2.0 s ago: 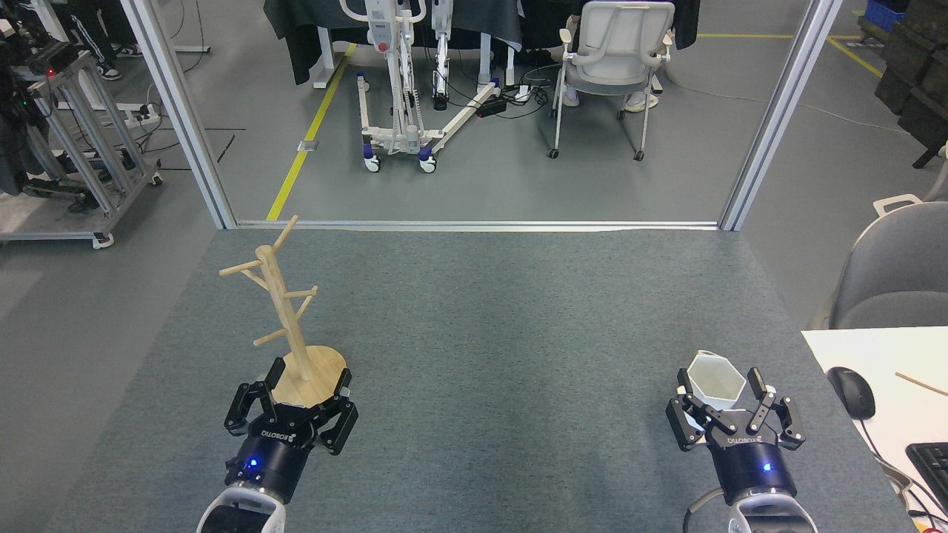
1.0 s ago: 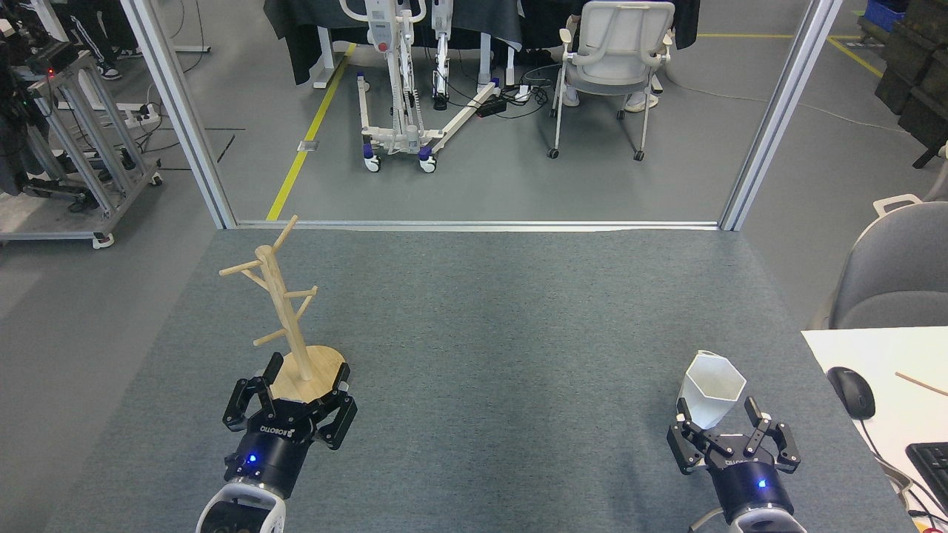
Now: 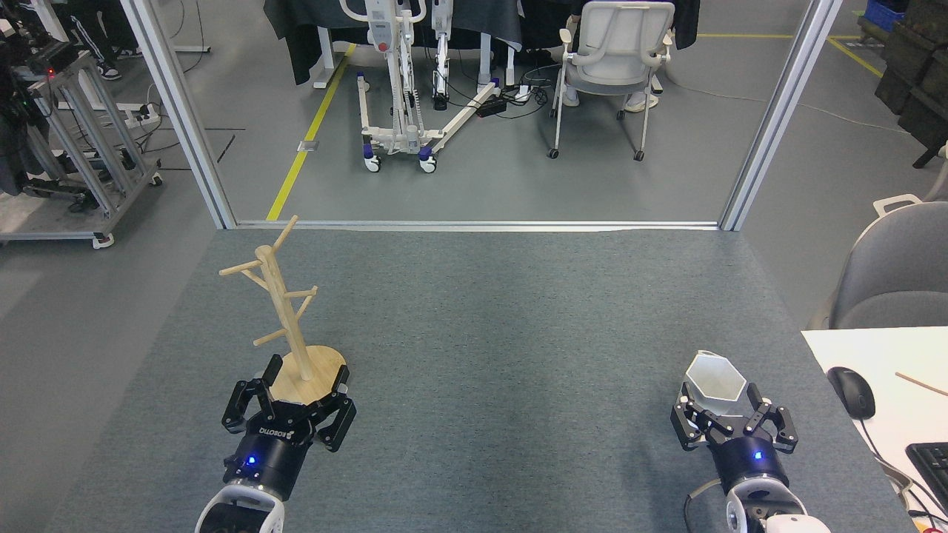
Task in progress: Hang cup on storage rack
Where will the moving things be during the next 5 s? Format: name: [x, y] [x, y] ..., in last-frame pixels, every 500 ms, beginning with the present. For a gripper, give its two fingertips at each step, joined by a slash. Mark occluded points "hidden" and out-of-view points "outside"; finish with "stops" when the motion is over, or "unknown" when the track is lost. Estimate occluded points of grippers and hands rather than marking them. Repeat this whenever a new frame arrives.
white faceted cup: [711, 389] [711, 389] [710, 390] [709, 391] [709, 390] [705, 382] [675, 333] [573, 282] [508, 273] [568, 291] [573, 296]
robot's left gripper: [284, 355]/[344, 365] [283, 356]/[343, 366] [284, 356]/[344, 367] [285, 356]/[345, 366] [285, 356]/[345, 366] [283, 352]/[341, 358] [294, 349]/[351, 359] [322, 346]/[377, 361] [336, 351]/[391, 367] [351, 361]/[408, 367] [372, 367]/[428, 377]
robot's right gripper: [751, 389]/[691, 388] [752, 382]/[692, 380] [746, 382]/[687, 381] [738, 375]/[680, 375] [731, 370]/[692, 370] [722, 365]/[696, 365] [692, 317]/[669, 320] [567, 255]/[549, 262] [505, 240]/[488, 252] [569, 263]/[555, 279] [575, 264]/[561, 280]

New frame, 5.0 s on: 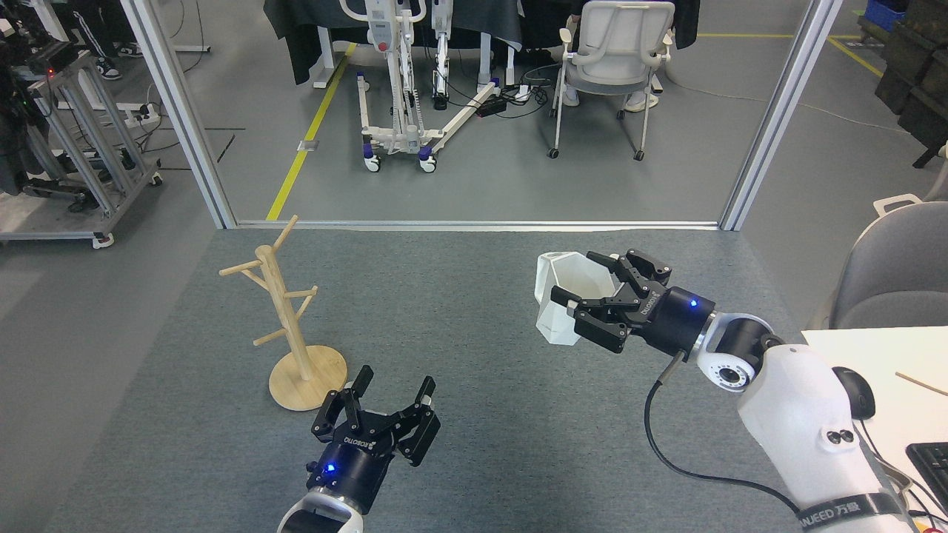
white faceted cup: [573, 296] [537, 281] [505, 273] [493, 284] [485, 291] [483, 294] [486, 297] [490, 301] [490, 299] [490, 297] [480, 290]
robot's left gripper: [373, 367]/[429, 377] [407, 375]/[462, 387] [411, 376]/[467, 384] [410, 361]/[467, 369] [418, 338]/[475, 347] [436, 322]/[494, 334] [463, 327]/[521, 337] [477, 309]/[535, 320] [495, 304]/[528, 309] [503, 301]/[520, 304] [493, 294]/[508, 296]
robot's right gripper: [573, 264]/[559, 279] [539, 247]/[526, 264] [501, 241]/[489, 261] [492, 252]/[480, 272] [483, 261]/[471, 282] [481, 264]/[468, 284] [480, 264]/[468, 284] [479, 268]/[467, 288] [479, 270]/[466, 290] [481, 267]/[466, 291] [499, 255]/[469, 303]

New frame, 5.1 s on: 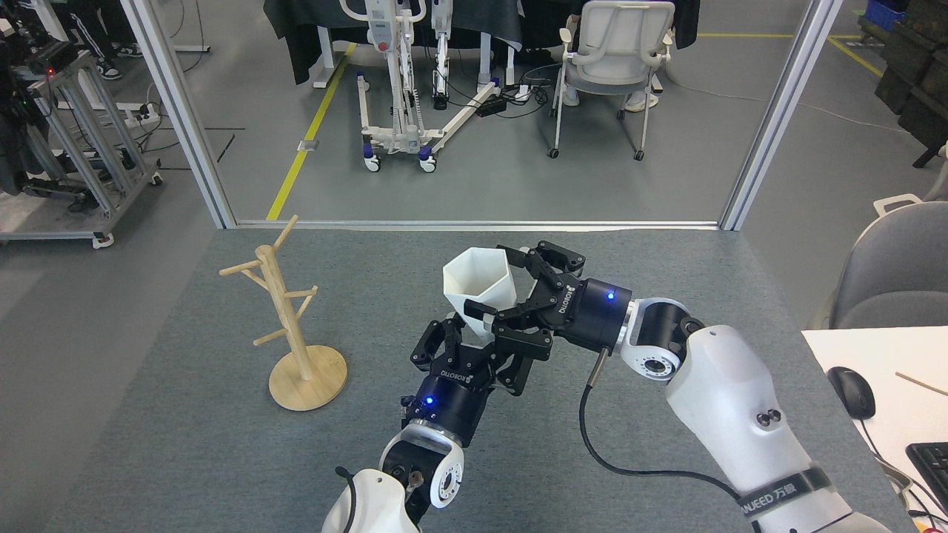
white faceted cup: [478, 289] [480, 289] [462, 280] [366, 297] [358, 302] [351, 307] [341, 314] [341, 309] [350, 297] [349, 285] [324, 284]
robot's left gripper: [492, 294]/[507, 296] [489, 292]/[502, 294] [475, 282]/[480, 282] [382, 290]/[386, 289] [381, 294]/[382, 293] [375, 315]/[375, 315] [361, 315]/[361, 315] [363, 308]/[363, 308] [372, 292]/[372, 292] [370, 283]/[370, 283] [335, 277]/[335, 277]
robot's right gripper: [499, 255]/[469, 303] [536, 222]/[504, 261] [668, 239]/[633, 261] [726, 301]/[686, 315] [716, 323]/[675, 338] [714, 324]/[673, 336] [726, 331]/[677, 334] [730, 333]/[675, 330] stops

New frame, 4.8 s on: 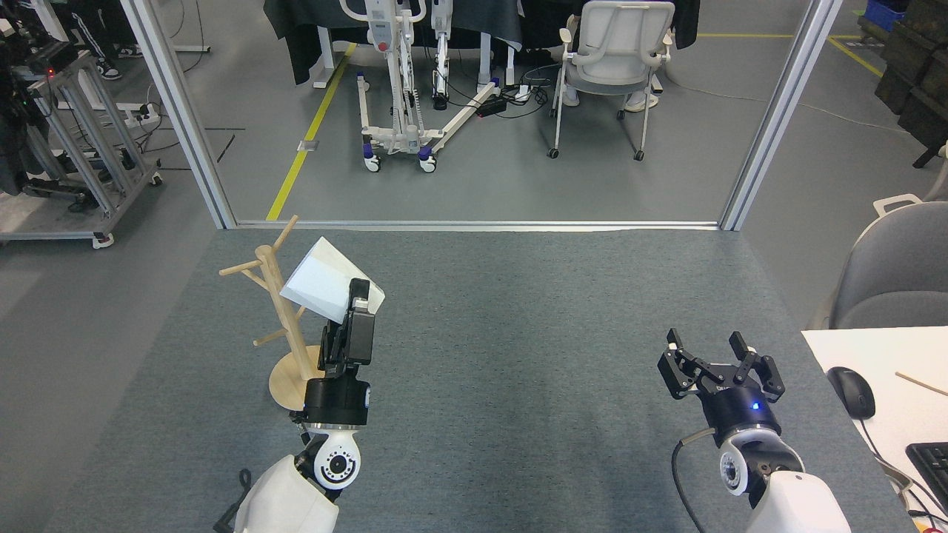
white faceted cup: [330, 283] [314, 286] [318, 292] [321, 296] [330, 313] [330, 315] [319, 328] stops
robot's left gripper: [347, 279]/[347, 279] [332, 281]/[332, 281] [335, 285]/[335, 285] [334, 295]/[340, 288] [311, 313]/[325, 289] [309, 314]/[323, 290] [291, 339]/[302, 314] [294, 338]/[306, 314] [300, 372]/[313, 348] [298, 403]/[312, 378] [359, 373]/[401, 375]

